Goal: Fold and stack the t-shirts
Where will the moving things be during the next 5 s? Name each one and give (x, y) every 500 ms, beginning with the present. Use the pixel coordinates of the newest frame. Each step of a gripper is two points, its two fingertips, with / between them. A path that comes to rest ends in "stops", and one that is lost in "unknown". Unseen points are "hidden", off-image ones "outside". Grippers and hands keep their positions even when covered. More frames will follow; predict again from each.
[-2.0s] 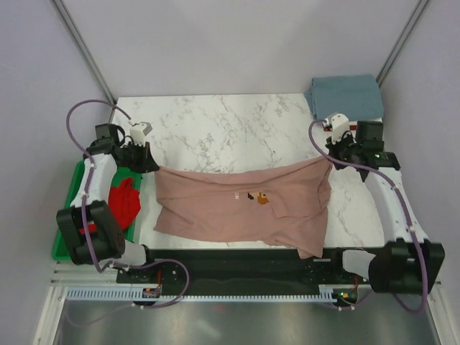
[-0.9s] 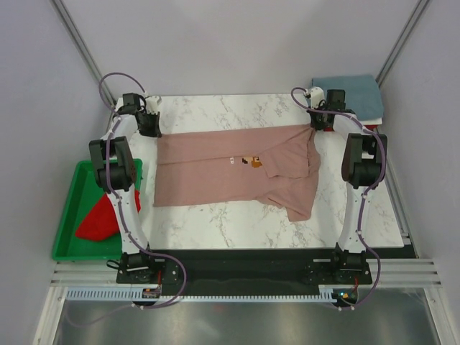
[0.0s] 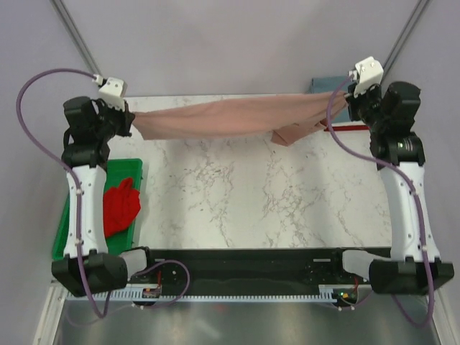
pink t-shirt: (237, 117) (243, 178) (245, 203) (247, 197) (244, 175) (242, 167) stops
robot's left gripper: (133, 114)/(133, 114) (114, 129)/(114, 129) (150, 153)/(150, 153) (163, 157)/(163, 157) (159, 139)/(159, 139) (154, 126)/(158, 126) (148, 124)/(155, 127) (156, 172)/(161, 175) (155, 173)/(160, 176) (153, 175)/(158, 178) (155, 192)/(159, 195)
robot's right gripper: (347, 94)/(347, 94) (387, 142)/(387, 142) (333, 154)/(333, 154) (317, 149)/(317, 149) (313, 125)/(313, 125) (308, 118)/(313, 114) (312, 130)/(318, 123) (307, 215)/(306, 206) (306, 231)/(301, 221) (302, 229)/(302, 229) (304, 226)/(304, 226)

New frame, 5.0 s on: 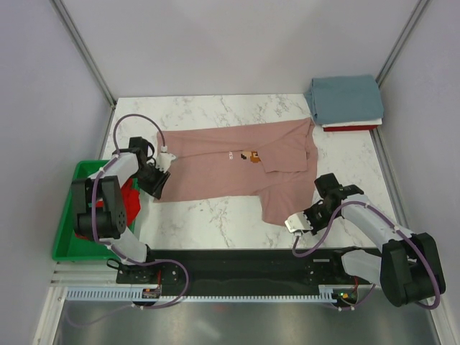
pink t-shirt: (242, 166) (242, 166) (243, 165) (242, 158) (241, 153) (240, 150) (238, 148) stops
robot's left gripper: (155, 194)/(160, 197) (154, 199)/(161, 203) (158, 201)/(158, 201) (158, 179)/(158, 179) (156, 165)/(156, 165) (157, 159)/(157, 159) (151, 149)/(154, 150) (155, 152)/(160, 154) (160, 163)/(164, 165) stops
robot's right gripper: (304, 226)/(304, 226) (304, 225)/(304, 225) (309, 206)/(309, 206) (317, 169)/(317, 169) (316, 149)/(316, 149) (315, 132)/(315, 132) (307, 107)/(312, 102) (291, 131)/(295, 126) (285, 148)/(289, 142) (279, 152)/(282, 147) (279, 144)/(279, 144)

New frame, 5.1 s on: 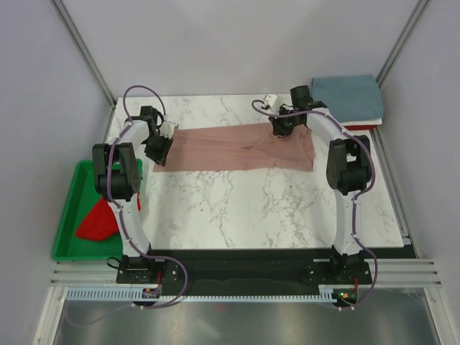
pink t-shirt: (238, 147) (238, 147) (238, 147) (237, 152) (233, 166) (228, 177) (227, 179) (227, 178) (227, 175) (236, 168) (236, 167)
robot's left gripper: (160, 163)/(165, 165) (160, 156)/(166, 161) (163, 167)/(168, 173) (165, 174)/(165, 174) (173, 206)/(173, 206) (184, 233)/(185, 235) (197, 219)/(197, 221) (195, 232)/(195, 233) (203, 231)/(203, 232) (245, 215)/(245, 216) (231, 228)/(231, 228)
robot's right gripper: (273, 134)/(273, 133) (269, 125)/(273, 118) (271, 125)/(276, 118) (281, 137)/(286, 131) (286, 146)/(290, 141) (280, 135)/(283, 131) (277, 126)/(281, 121) (297, 142)/(302, 138) (293, 137)/(297, 133) (288, 116)/(293, 111) (283, 114)/(290, 110)

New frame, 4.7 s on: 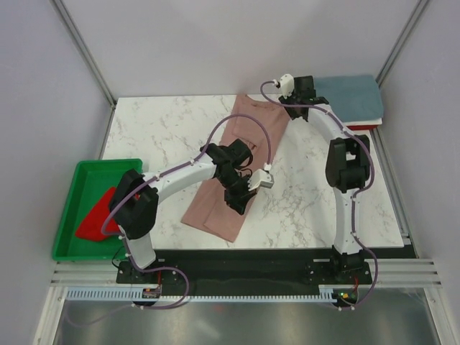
pink t-shirt: (237, 167) (236, 167) (242, 170) (244, 171) (244, 171) (244, 171) (244, 171) (244, 171) (245, 161) (245, 146) (245, 143)
robot's left gripper: (243, 213)/(243, 214) (232, 229)/(232, 229) (253, 234)/(253, 234) (259, 221)/(259, 223) (202, 218)/(213, 216) (207, 232)/(216, 229) (212, 234)/(218, 231) (216, 235)/(216, 235) (215, 200)/(215, 200) (220, 168)/(220, 168) (225, 152)/(225, 152)
robot's right gripper: (290, 113)/(297, 108) (276, 128)/(282, 124) (265, 126)/(270, 122) (278, 118)/(286, 115) (281, 183)/(288, 186) (272, 229)/(281, 235) (269, 233)/(276, 237) (271, 234)/(271, 235) (271, 199)/(271, 199) (272, 163)/(272, 163) (268, 148)/(268, 148)

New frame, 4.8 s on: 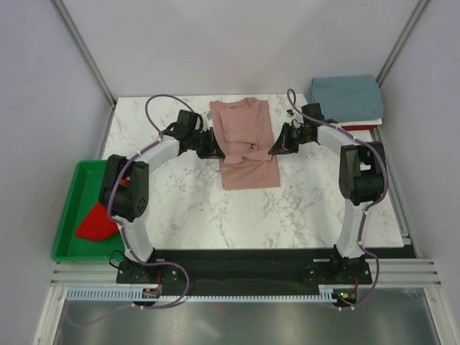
pink t-shirt: (245, 143) (245, 142) (245, 142) (245, 142) (245, 142) (246, 141) (248, 141) (248, 144) (248, 142) (247, 134) (247, 134)
robot's left gripper: (225, 157)/(225, 157) (210, 151)/(220, 149) (215, 190)/(225, 185) (226, 189)/(234, 184) (229, 187)/(231, 186) (229, 185)/(229, 185) (228, 168)/(228, 168) (225, 174)/(225, 174) (221, 149)/(221, 149) (215, 113)/(227, 113) (224, 124)/(232, 124)
robot's right gripper: (270, 153)/(270, 153) (272, 141)/(276, 144) (284, 166)/(288, 170) (282, 178)/(286, 182) (275, 183)/(280, 187) (276, 182)/(277, 183) (278, 184)/(278, 184) (280, 180)/(280, 180) (275, 143)/(275, 143) (270, 111)/(273, 113) (272, 130)/(281, 135)

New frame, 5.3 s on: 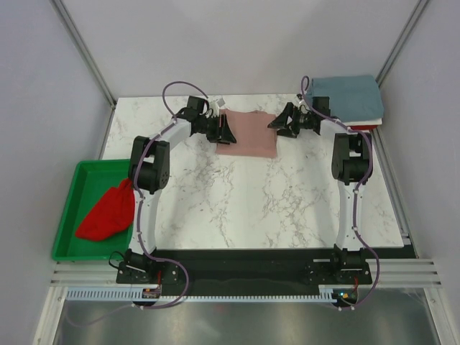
pink t-shirt: (247, 134) (248, 134) (249, 135) (268, 127) (292, 113) (314, 97) (333, 89) (339, 89) (339, 91) (340, 91) (344, 91)
robot's left gripper: (230, 143)/(236, 142) (233, 149)/(238, 148) (233, 150)/(239, 149) (229, 142)/(235, 142) (229, 143)/(236, 143) (233, 144)/(240, 145) (237, 148)/(244, 148) (241, 150)/(248, 152) (236, 146)/(246, 149) (227, 129)/(237, 134) (223, 137)/(233, 143)
robot's right gripper: (268, 128)/(276, 135) (260, 130)/(264, 136) (261, 136)/(261, 136) (290, 122)/(290, 122) (303, 105)/(303, 105) (320, 87)/(320, 87) (348, 75)/(348, 75) (353, 86)/(353, 86) (361, 77)/(385, 73) (319, 92)/(337, 82) (315, 108)/(328, 97)

